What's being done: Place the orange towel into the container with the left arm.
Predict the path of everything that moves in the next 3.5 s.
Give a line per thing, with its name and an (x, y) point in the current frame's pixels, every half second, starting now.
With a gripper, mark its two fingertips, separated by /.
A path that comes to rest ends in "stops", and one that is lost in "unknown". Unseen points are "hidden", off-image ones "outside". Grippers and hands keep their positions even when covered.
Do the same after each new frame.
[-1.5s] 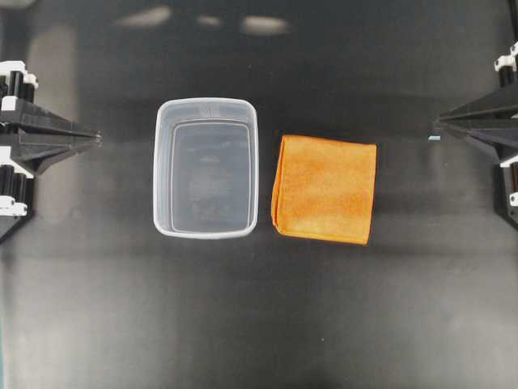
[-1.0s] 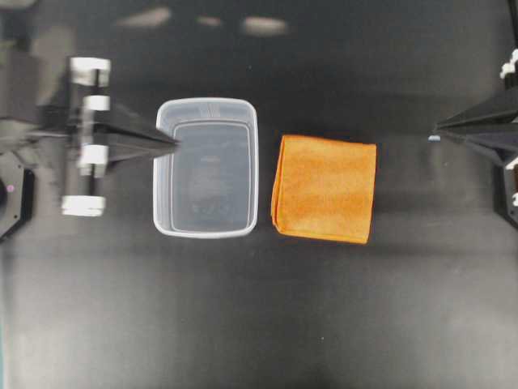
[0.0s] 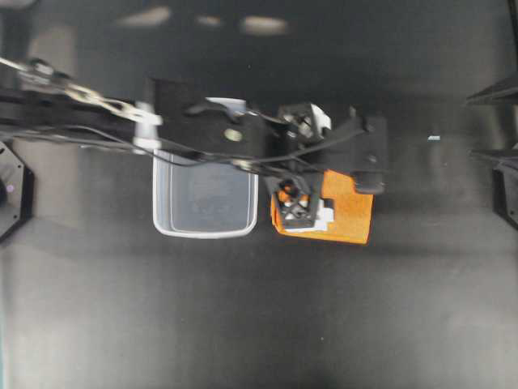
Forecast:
orange towel: (325, 189) (325, 189) (336, 189) (311, 141) (238, 149) (220, 161) (214, 167) (213, 177)
robot's left gripper: (333, 153)/(335, 209) (326, 174)/(327, 223) (328, 194)/(328, 201) (312, 118)/(313, 128) (219, 134)/(220, 143) (212, 144)/(213, 153) (206, 146)/(208, 162) (221, 132)/(226, 188)
robot's right gripper: (477, 160)/(469, 95) (491, 155)/(482, 87) (494, 153)/(485, 85) stops

